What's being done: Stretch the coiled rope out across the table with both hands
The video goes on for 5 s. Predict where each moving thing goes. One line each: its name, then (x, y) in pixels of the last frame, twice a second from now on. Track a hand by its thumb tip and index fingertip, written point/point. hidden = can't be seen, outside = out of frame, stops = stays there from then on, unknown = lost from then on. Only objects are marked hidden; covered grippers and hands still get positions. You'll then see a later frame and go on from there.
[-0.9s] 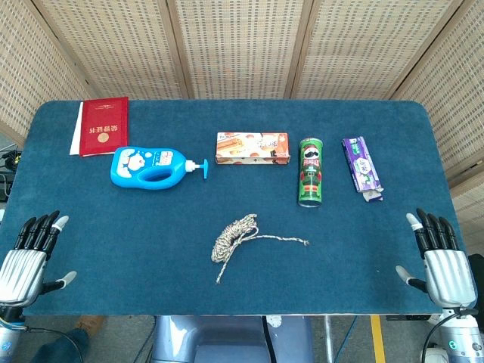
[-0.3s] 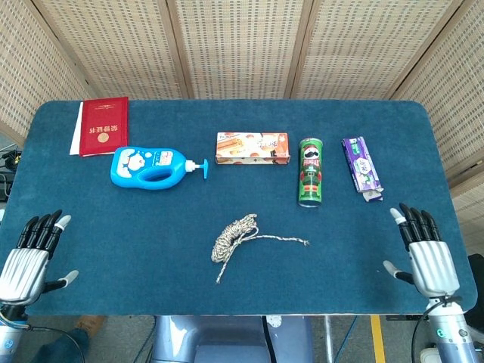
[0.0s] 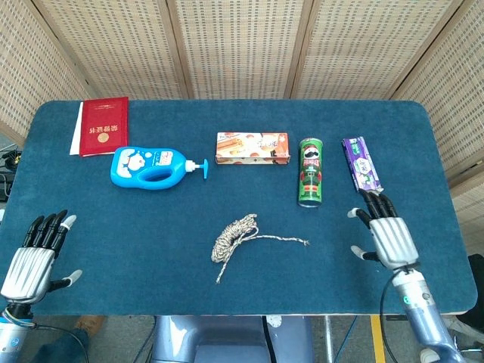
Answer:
left robot hand: (81, 272)/(75, 216) (82, 270)/(77, 215) (83, 271)/(78, 216) (83, 271)/(78, 216) (84, 271)/(79, 216) (84, 271)/(80, 216) (86, 271)/(83, 216) (104, 267)/(114, 221) (153, 260)/(165, 239) (198, 267)/(205, 262) (220, 276)/(225, 274)
right robot hand: (352, 247)/(349, 215) (299, 244)/(295, 228) (296, 244)/(290, 231) (294, 243)/(290, 234) stops

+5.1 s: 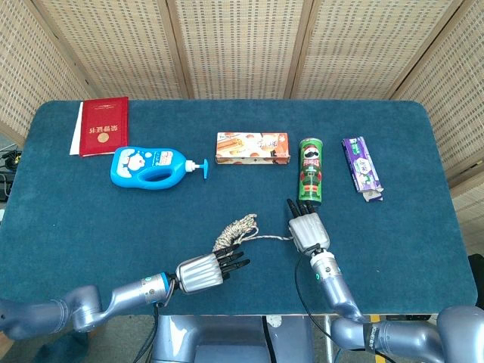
coiled speckled rope: (236, 237) (236, 237) (236, 237) (236, 237) (236, 237) (236, 237) (234, 235) (230, 231) (229, 230) (227, 227) (226, 226)
left robot hand: (223, 278)/(228, 275) (227, 280)/(232, 277) (229, 281)/(235, 280) (231, 282)/(235, 281) (231, 281)/(234, 280) (223, 272)/(226, 270) (192, 247)/(195, 244) (145, 215)/(148, 210) (130, 209)/(133, 203) (124, 208)/(127, 202) (112, 219)/(120, 189)
right robot hand: (293, 240)/(291, 237) (294, 239)/(292, 236) (294, 239)/(292, 236) (296, 239)/(293, 236) (295, 239)/(293, 236) (296, 238)/(294, 235) (305, 235)/(303, 231) (322, 233)/(320, 230) (336, 232)/(334, 229) (348, 232)/(347, 228) (354, 232)/(355, 201)

